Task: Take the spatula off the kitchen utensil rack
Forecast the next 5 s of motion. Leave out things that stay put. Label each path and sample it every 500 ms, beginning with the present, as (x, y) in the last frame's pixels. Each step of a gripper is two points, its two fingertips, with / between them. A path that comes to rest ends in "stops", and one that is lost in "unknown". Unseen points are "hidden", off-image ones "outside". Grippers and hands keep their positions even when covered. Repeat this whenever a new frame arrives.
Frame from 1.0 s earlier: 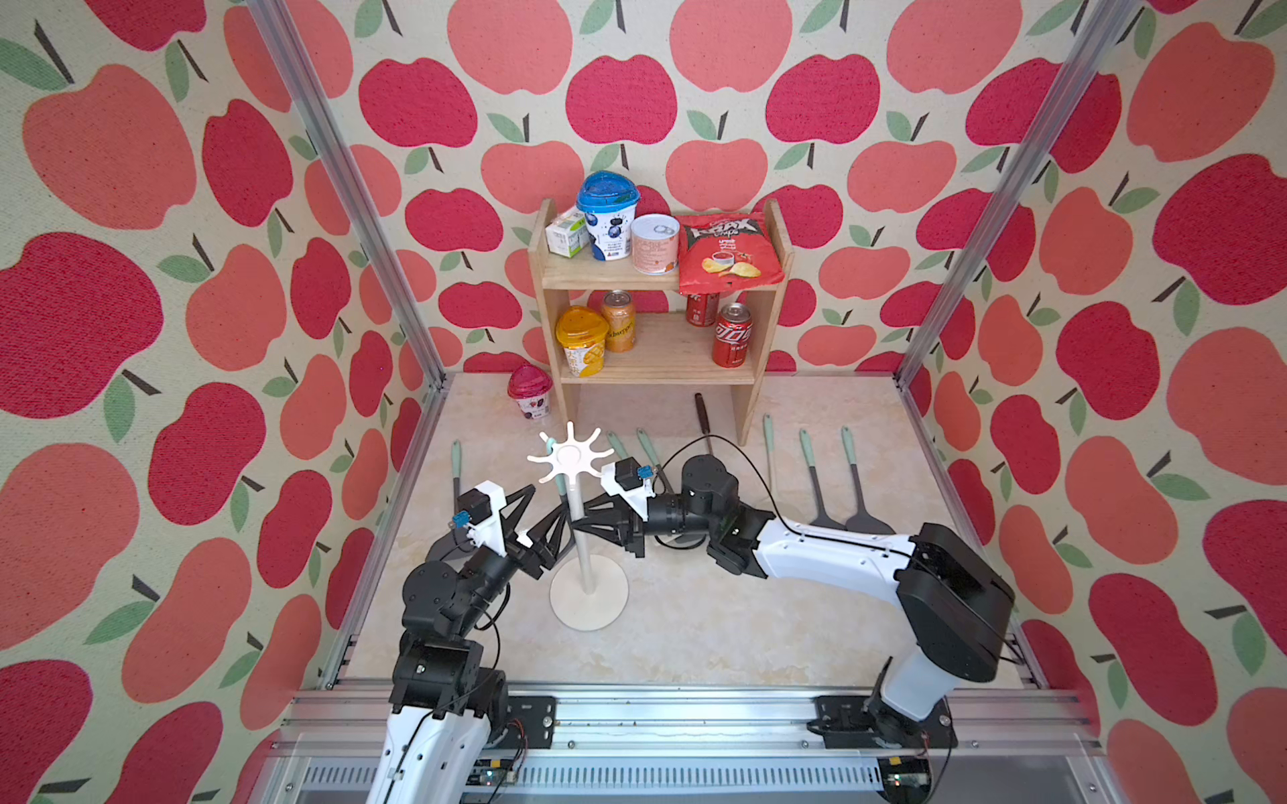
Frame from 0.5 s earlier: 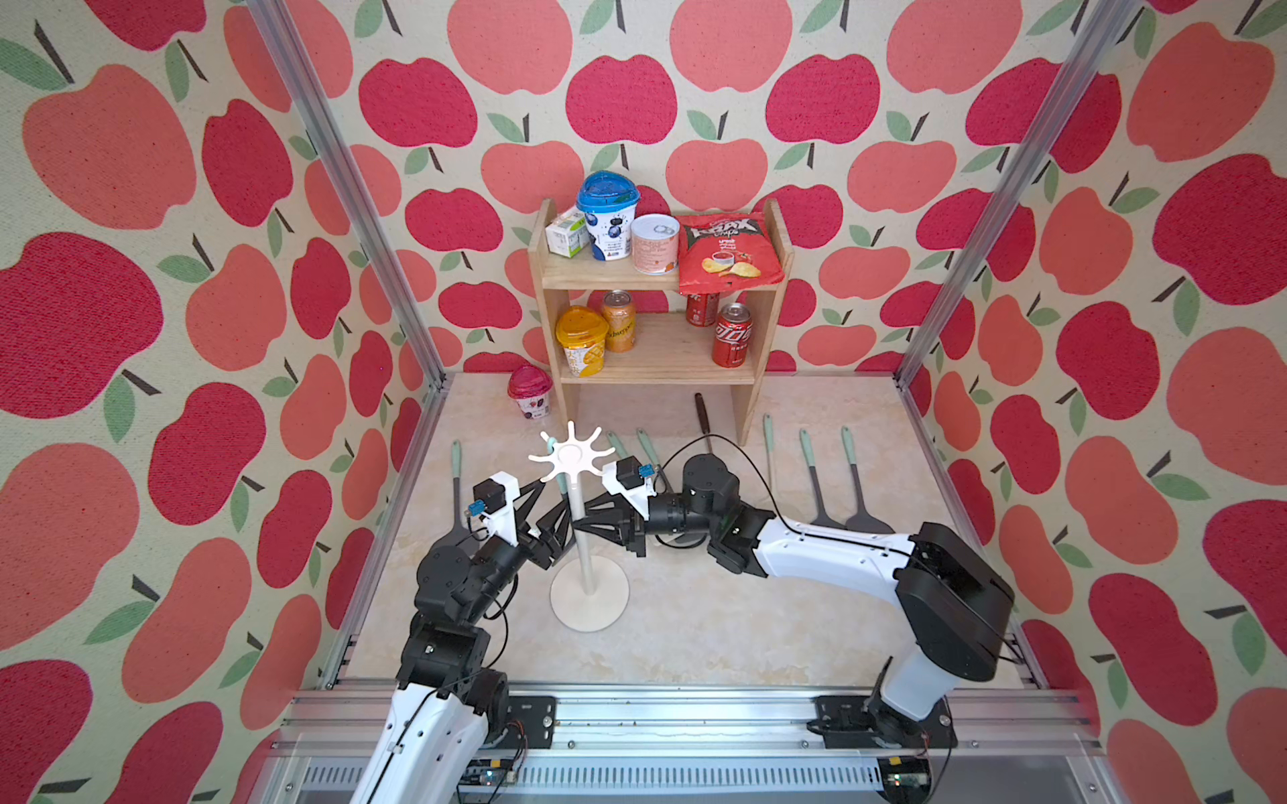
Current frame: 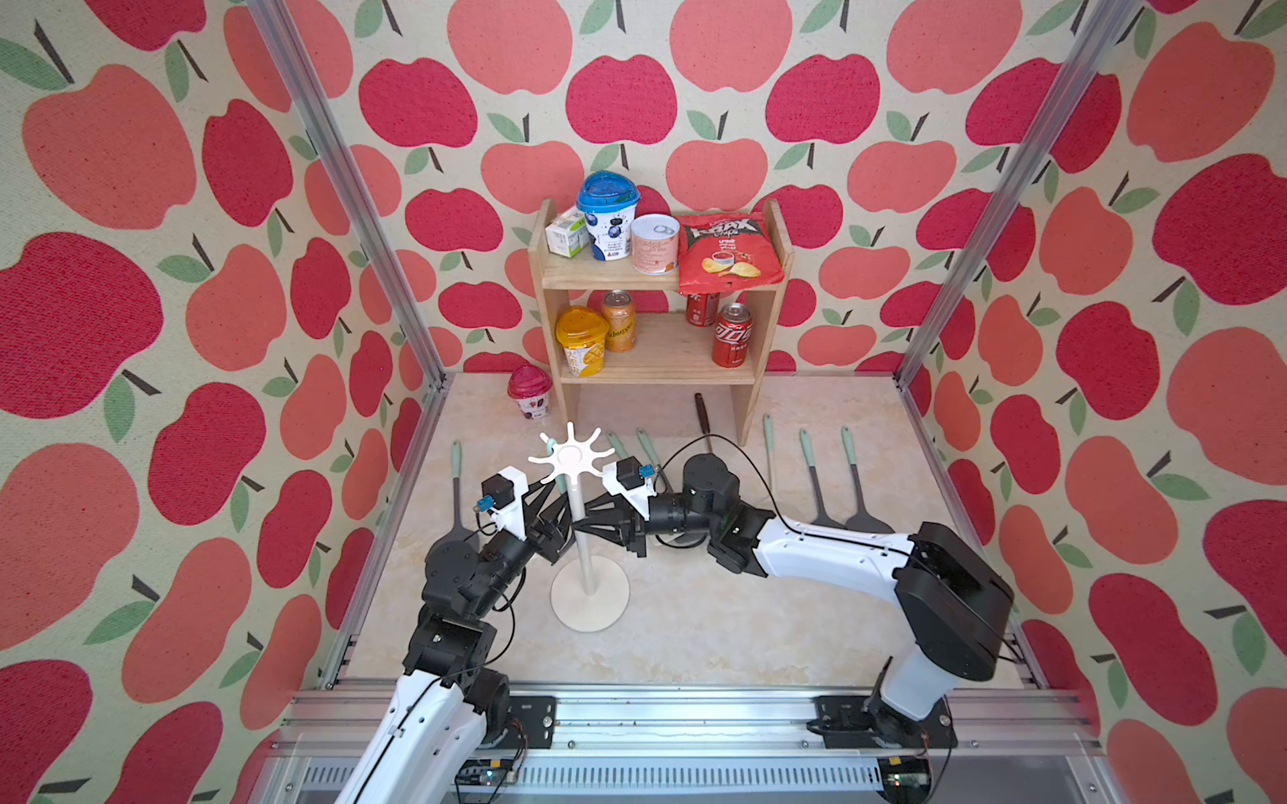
grey spatula with mint handle: (565, 517) (559, 507) (555, 503) (542, 495) (530, 482) (520, 462) (509, 426) (497, 433) (500, 459) (503, 483) (507, 495)
robot's left gripper: (556, 477)/(578, 488) (572, 488)/(575, 490) (563, 484)/(568, 487) (550, 472)/(555, 474) (539, 463)/(544, 464) (527, 443)/(532, 444) (513, 396)/(519, 397) (495, 407)/(501, 407) (497, 432)/(502, 433) (498, 469)/(503, 470) (502, 483)/(507, 483)

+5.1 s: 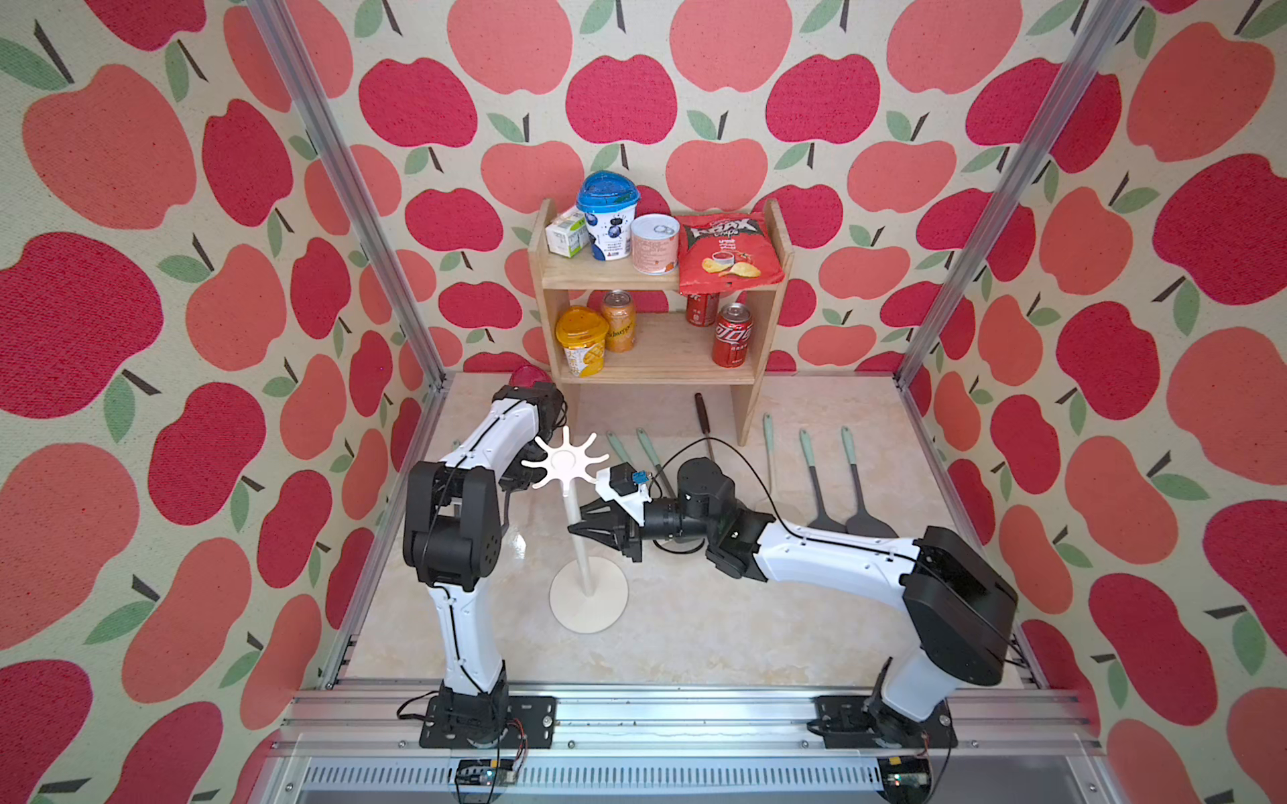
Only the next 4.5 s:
robot's left gripper: (505, 488)/(509, 489) (506, 495)/(510, 496) (509, 499)/(513, 500) (507, 502)/(511, 503) (503, 501)/(516, 503) (506, 499)/(528, 500) (492, 472)/(538, 468) (470, 470)/(520, 460) (477, 512)/(524, 504) (503, 479)/(551, 481)
robot's right gripper: (570, 525)/(572, 515) (571, 525)/(572, 515) (571, 530)/(573, 513) (591, 537)/(596, 504) (609, 531)/(617, 497) (621, 526)/(634, 485) (669, 479)/(699, 446) (800, 437)/(842, 440) (828, 475)/(874, 486) (826, 483)/(874, 488)

